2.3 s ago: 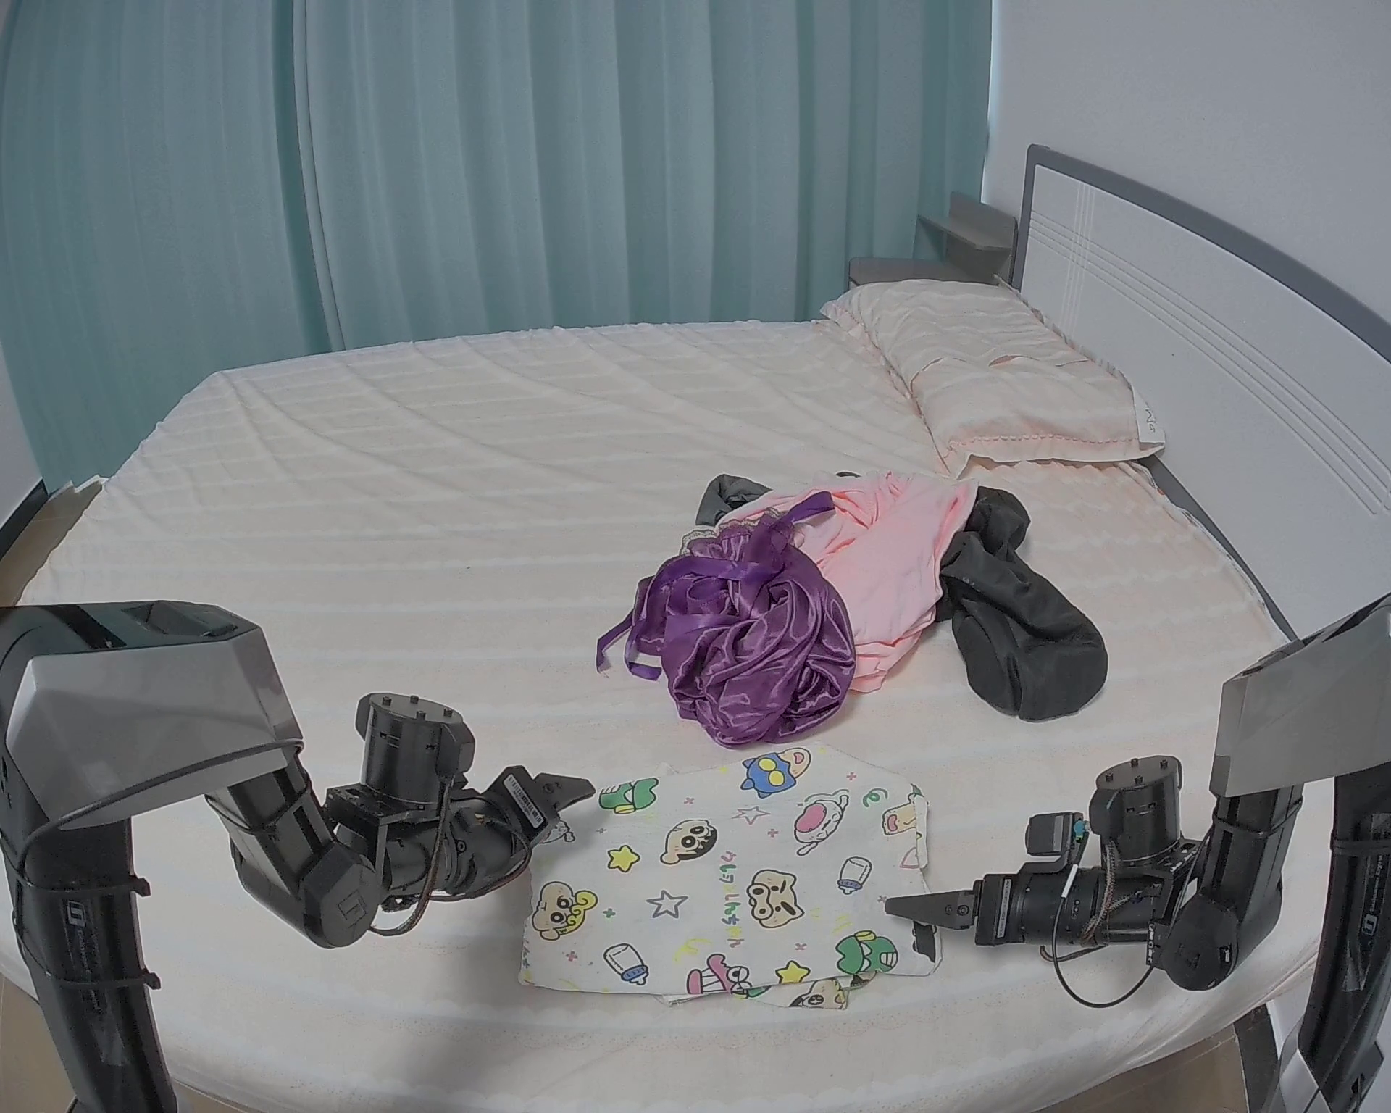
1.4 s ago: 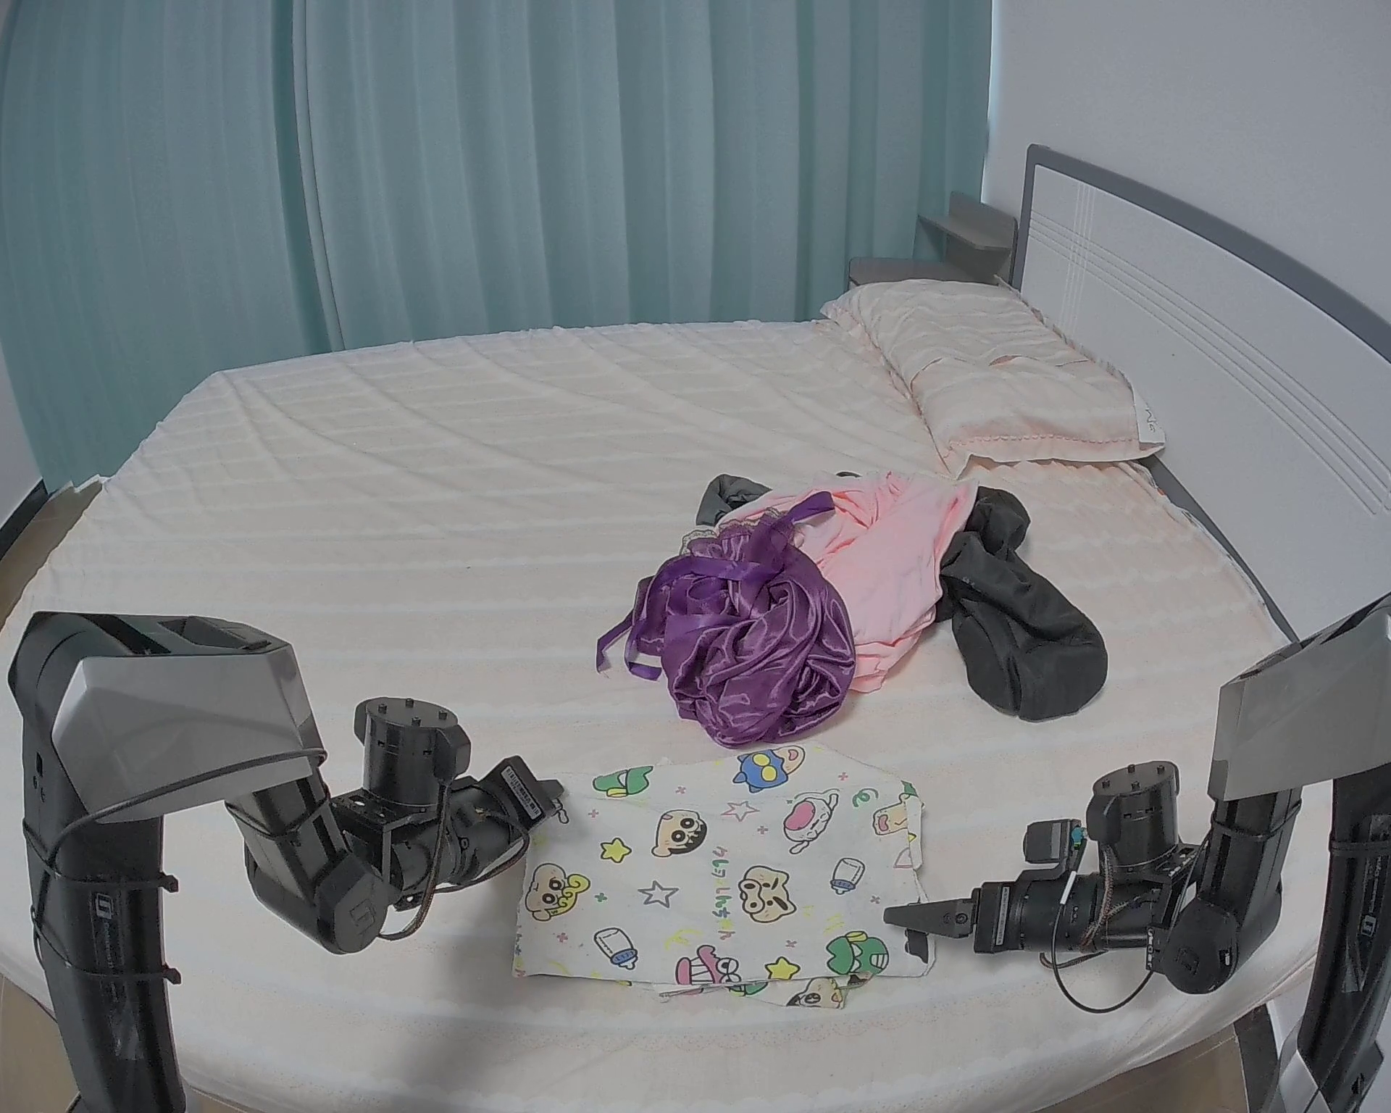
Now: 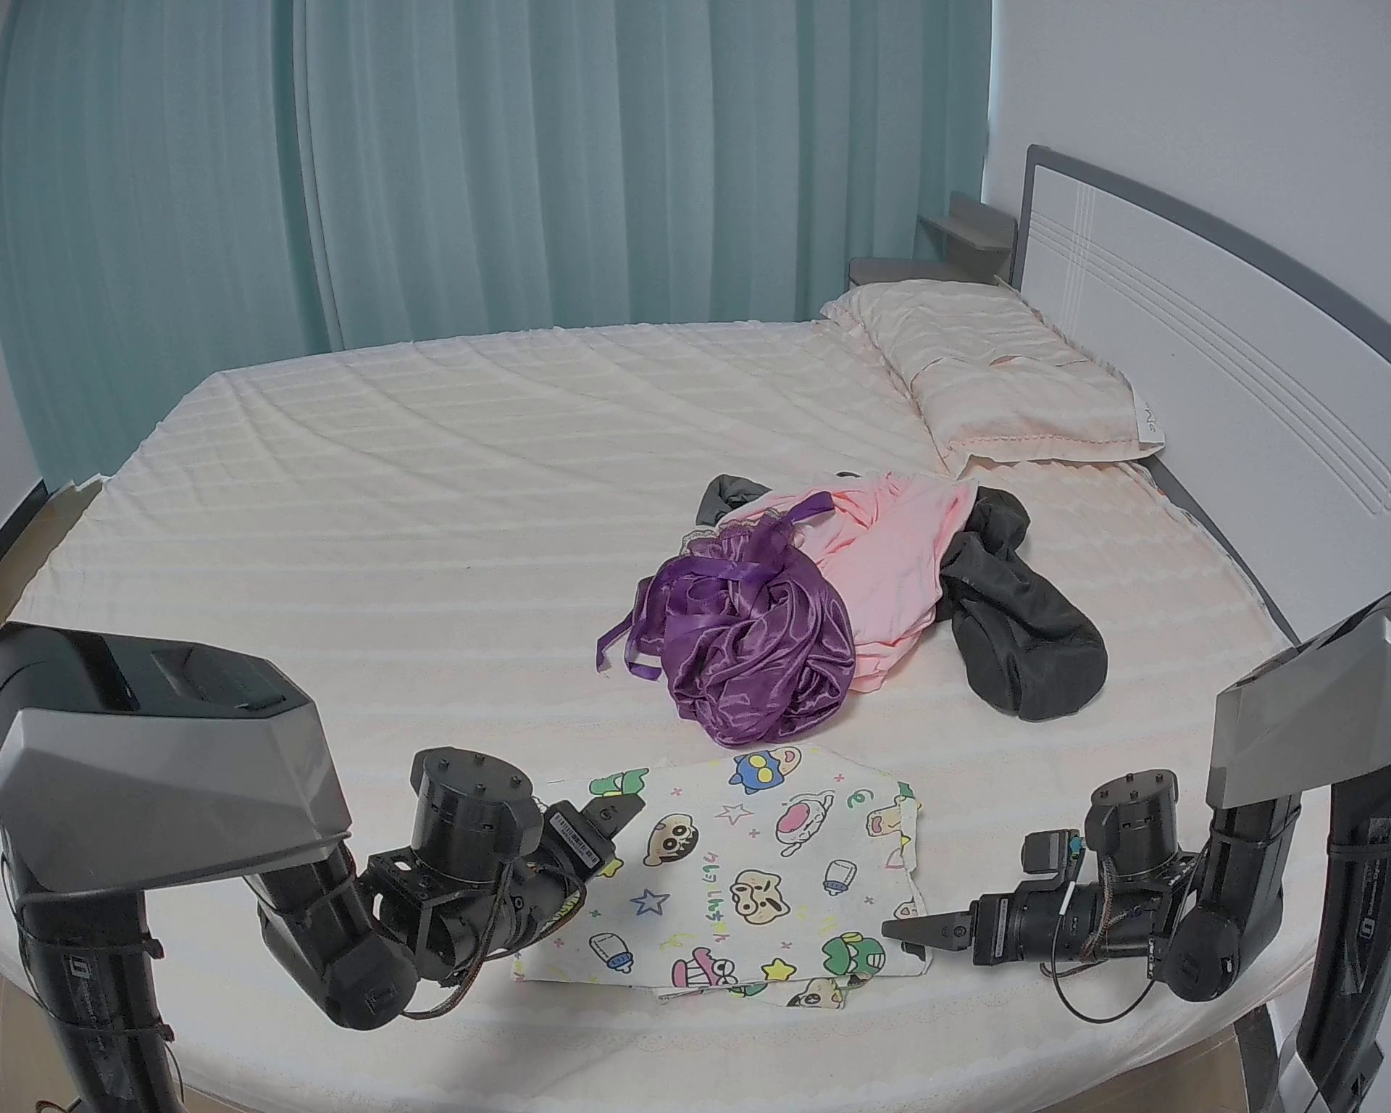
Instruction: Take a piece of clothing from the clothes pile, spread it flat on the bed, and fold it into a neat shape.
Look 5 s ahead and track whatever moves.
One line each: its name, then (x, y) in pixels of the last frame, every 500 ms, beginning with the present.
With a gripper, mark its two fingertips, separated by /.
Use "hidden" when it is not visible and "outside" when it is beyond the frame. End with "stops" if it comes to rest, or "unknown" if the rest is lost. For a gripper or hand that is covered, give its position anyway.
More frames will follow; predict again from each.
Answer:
robot's right gripper: (887, 924)/(950, 919) (879, 943)/(943, 934) (916, 951)/(919, 951) (935, 972)/(939, 970) (916, 957)/(974, 932) (876, 775)/(936, 789) (837, 748)/(896, 779) (841, 735)/(891, 783) (860, 678)/(890, 742) (891, 680)/(914, 744) (905, 704)/(935, 757)

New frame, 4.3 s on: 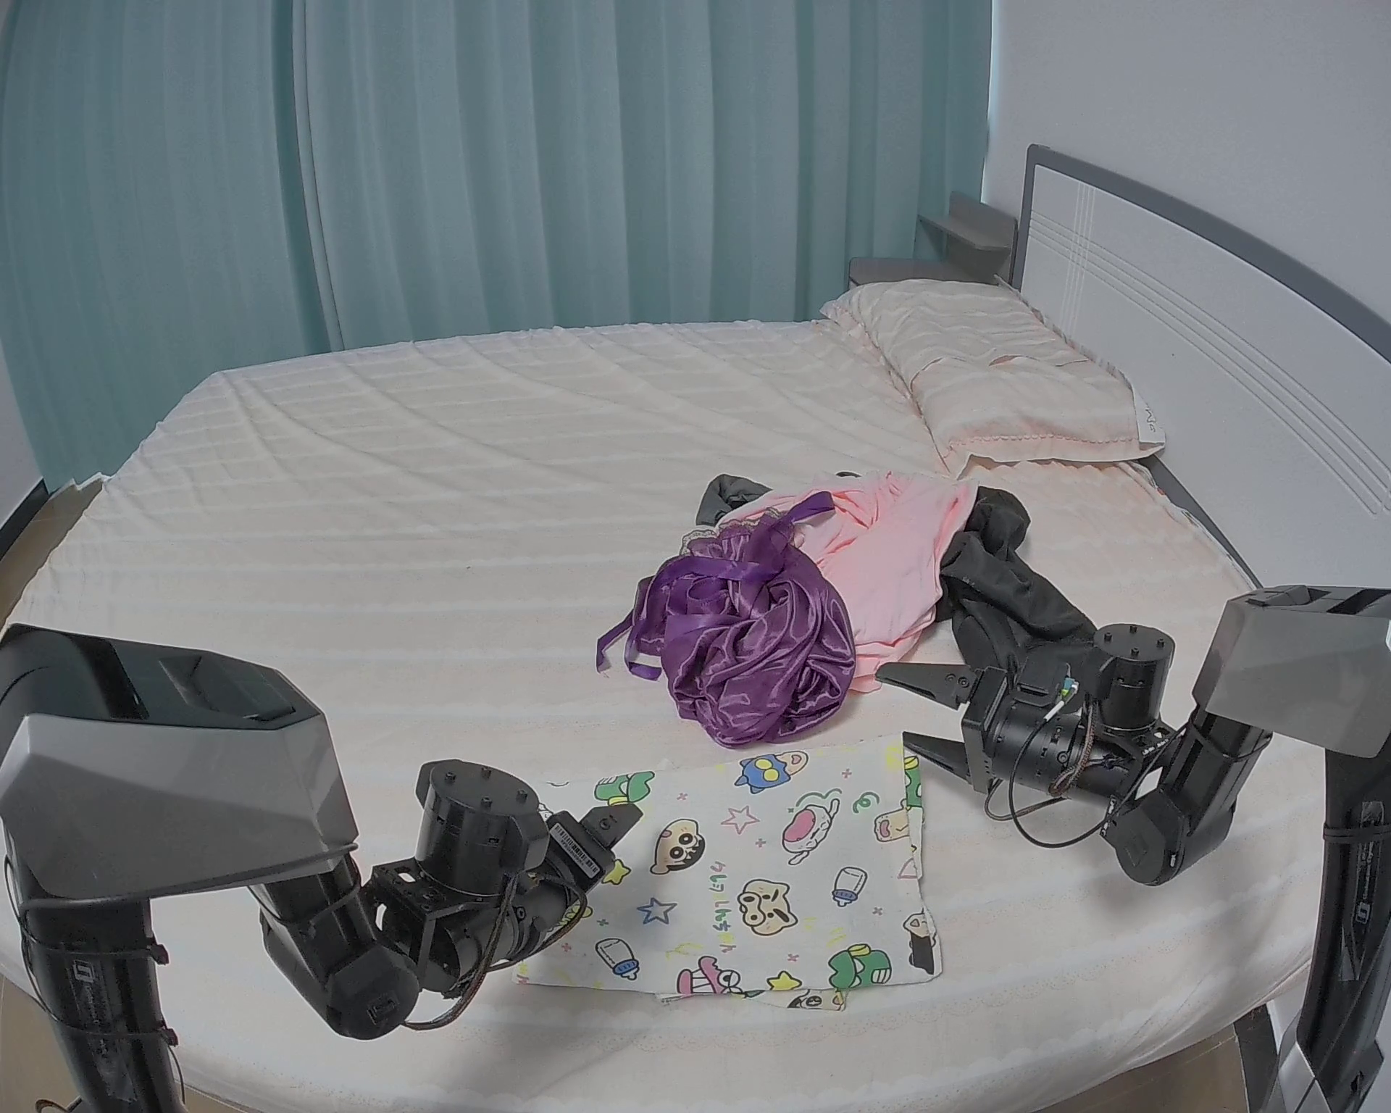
robot's left gripper: (562, 884)/(633, 814) (561, 885)/(632, 814) (522, 811)/(591, 735) (329, 695)/(397, 612) (115, 676)/(190, 608) outside/(51, 698) outside/(6, 852) outside/(66, 914) (44, 910)/(134, 954) (80, 922)/(177, 995) (51, 923)/(144, 964)
robot's right gripper: (883, 671)/(905, 735) (899, 694)/(925, 753) (926, 699)/(960, 744) (1046, 670)/(1094, 700) (1211, 706)/(1258, 713) (1267, 897)/(1322, 858) (1299, 942)/(1370, 891) (1340, 911)/outside (1299, 946)/(1375, 892) stops

